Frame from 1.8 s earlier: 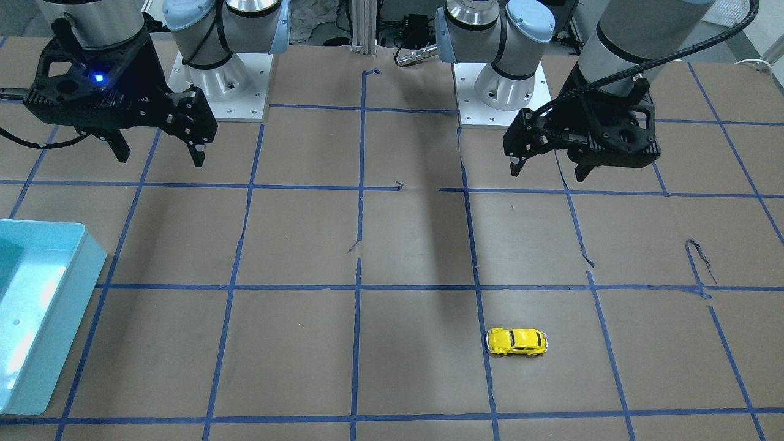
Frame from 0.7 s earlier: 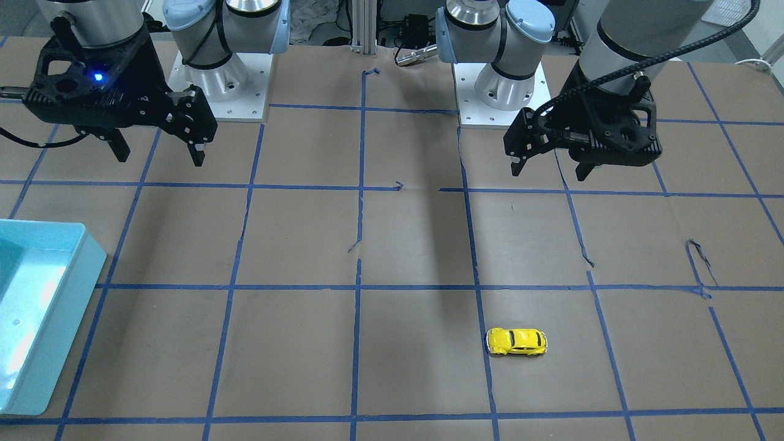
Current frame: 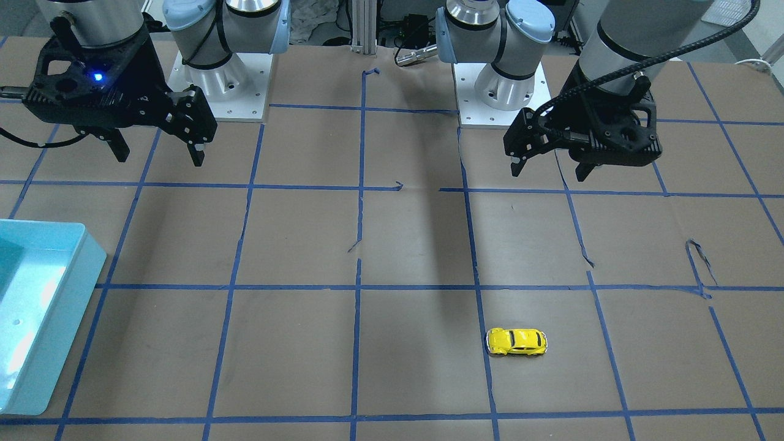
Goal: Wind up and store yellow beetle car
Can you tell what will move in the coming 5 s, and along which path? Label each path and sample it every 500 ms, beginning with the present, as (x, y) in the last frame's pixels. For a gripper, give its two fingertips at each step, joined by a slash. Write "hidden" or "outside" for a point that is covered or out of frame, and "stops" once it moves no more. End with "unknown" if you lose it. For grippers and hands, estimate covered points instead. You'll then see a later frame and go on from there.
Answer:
robot's left gripper: (575, 173)/(516, 169) (579, 172)/(519, 169) (580, 172)/(520, 169) (580, 171)/(520, 169) (581, 177)/(522, 175) (612, 223)/(559, 232) (591, 252)/(570, 289) (559, 277)/(562, 323) (541, 309)/(553, 354) (522, 317)/(533, 363) (517, 318)/(527, 363)

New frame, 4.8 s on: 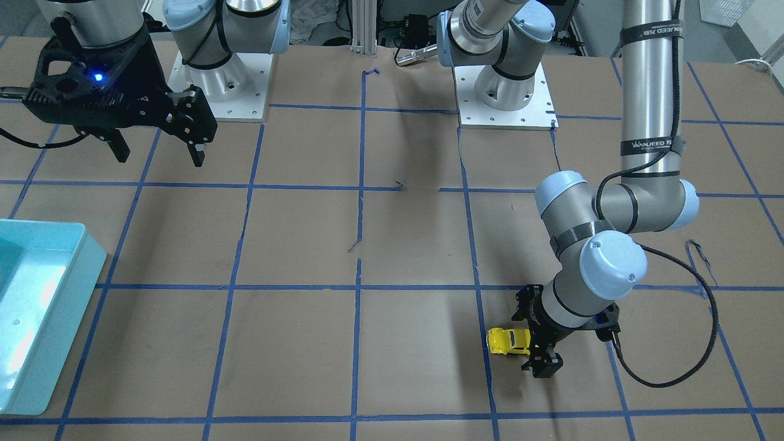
yellow beetle toy car: (516, 342) (516, 344) (517, 346) (490, 344) (457, 342) (455, 344) (471, 350) (489, 355) (520, 358) (540, 358) (559, 359)
robot's left gripper: (518, 319)/(528, 363) (516, 320)/(526, 363) (516, 332)/(521, 353) (500, 334)/(504, 355) (452, 328)/(454, 350) (456, 332)/(456, 353) (466, 339)/(468, 361) (488, 342)/(491, 364) (518, 345)/(522, 367) (539, 344)/(543, 365) (560, 345)/(566, 367)

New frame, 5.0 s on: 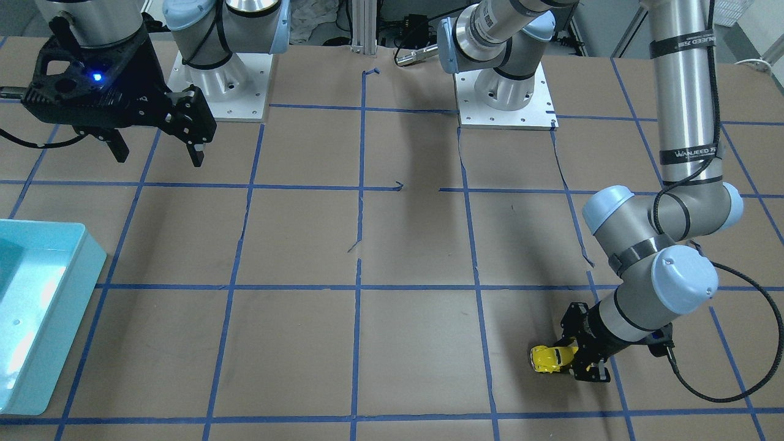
yellow beetle toy car: (560, 359) (537, 359) (514, 360) (433, 362) (164, 370) (113, 378) (107, 382) stops
robot's left gripper: (559, 345)/(565, 367) (572, 344)/(579, 366) (571, 341)/(581, 369) (567, 330)/(580, 371) (617, 307)/(602, 350) (630, 276)/(595, 313) (627, 255)/(583, 284) (586, 219)/(533, 234) (579, 212)/(523, 220) (577, 190)/(519, 193) (580, 182)/(522, 185)
robot's right gripper: (197, 162)/(129, 158) (197, 161)/(129, 158) (197, 162)/(129, 158) (197, 162)/(129, 158) (197, 162)/(129, 158) (198, 162)/(129, 158) (196, 160)/(125, 165) (172, 199)/(106, 229) (104, 289)/(50, 339) (105, 344)/(72, 400) (118, 349)/(94, 402)

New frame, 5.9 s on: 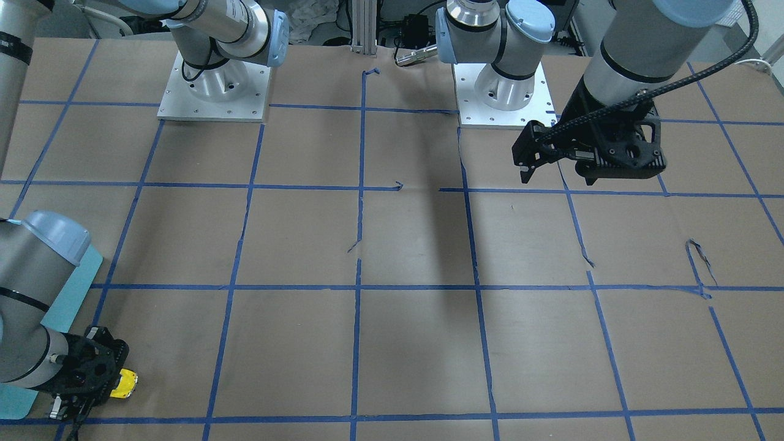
yellow beetle toy car: (105, 381) (54, 355) (6, 331) (4, 335) stops
robot's right gripper: (119, 367)/(107, 394) (89, 345)/(72, 374) outside outside (6, 327)/outside (0, 308)/outside (45, 248)/(6, 302) (195, 225)/(144, 269) (231, 212)/(166, 237) (220, 210)/(152, 221) (191, 199)/(122, 207)

